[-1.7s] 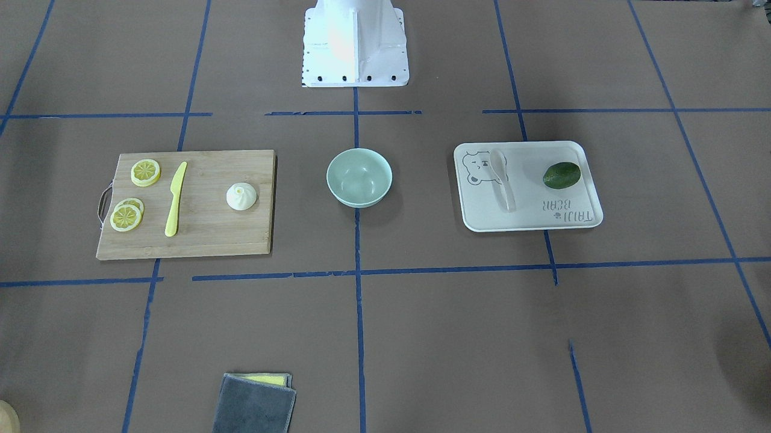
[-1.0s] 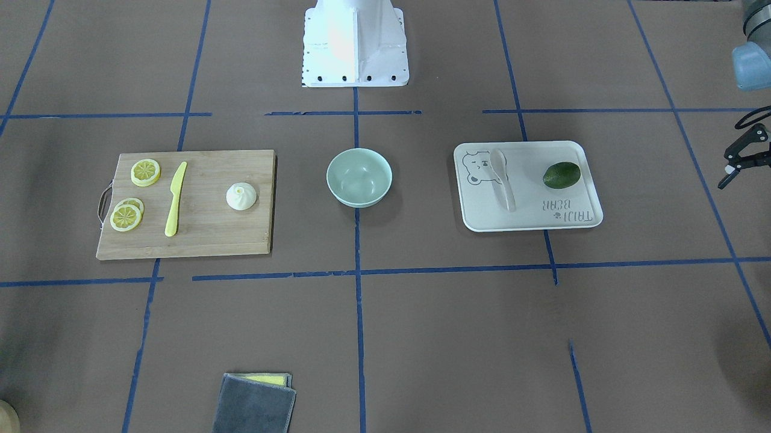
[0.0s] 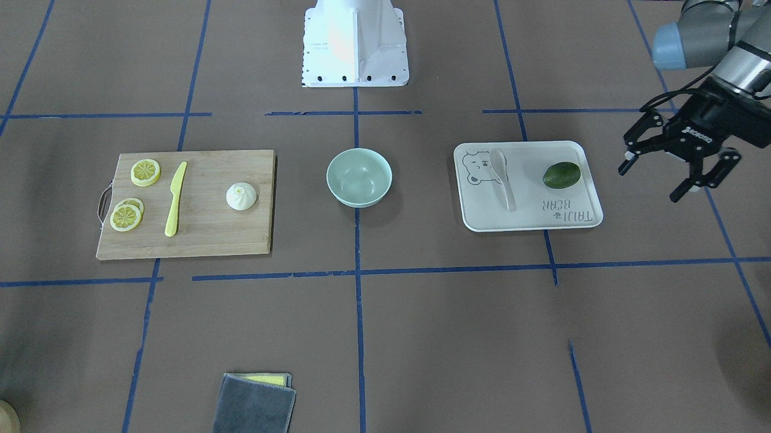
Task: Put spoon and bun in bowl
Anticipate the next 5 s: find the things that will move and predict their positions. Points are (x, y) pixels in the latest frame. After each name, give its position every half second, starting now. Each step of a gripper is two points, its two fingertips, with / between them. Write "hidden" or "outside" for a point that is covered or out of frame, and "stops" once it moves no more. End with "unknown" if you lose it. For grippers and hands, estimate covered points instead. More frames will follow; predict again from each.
white spoon: (502, 178) (502, 178) (502, 178) (502, 178) (502, 178) (500, 177) (476, 176) (430, 178) (383, 179) (370, 182) (370, 186)
robot's left gripper: (653, 199)/(606, 177) (588, 193)/(547, 186) (529, 193)/(495, 191) (516, 192)/(487, 192) (514, 193)/(490, 193) (505, 194)/(498, 194) (488, 186)/(482, 185) (418, 178)/(411, 179) (371, 178)/(365, 180) (376, 179)/(367, 181) (403, 172)/(365, 177)

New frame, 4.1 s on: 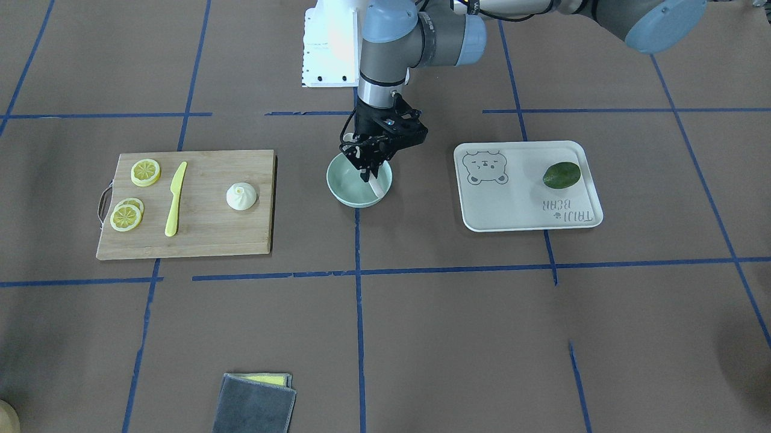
white bun: (241, 196) (241, 196) (241, 196) (241, 196) (241, 196) (241, 196) (241, 196) (241, 196) (241, 196) (256, 192) (277, 186)
robot's left gripper: (371, 178)/(365, 180) (380, 177)/(365, 182) (421, 173)/(379, 174) (546, 207)/(495, 194) outside/(727, 190) outside outside outside outside outside outside
robot's right gripper: outside outside outside outside (16, 186)/outside (126, 179)/(73, 198) (239, 187)/(192, 200) (266, 192)/(228, 201) (259, 195)/(226, 201) (249, 196)/(239, 198) (278, 187)/(271, 188)

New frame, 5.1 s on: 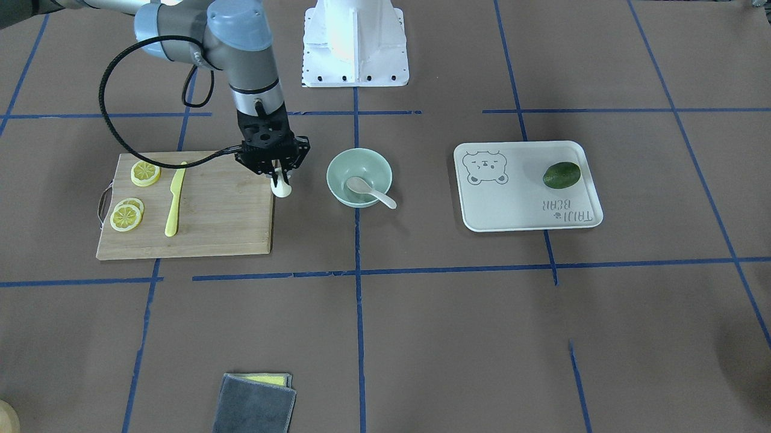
white bun: (281, 185) (315, 179) (349, 172) (374, 169) (371, 177) stops
robot's right gripper: (290, 184)/(283, 186) (349, 179)/(344, 180) (372, 171)/(354, 173) (384, 167)/(342, 171) (380, 172)/(337, 177) (310, 199)/(259, 211) (82, 239)/(13, 266) outside outside outside outside

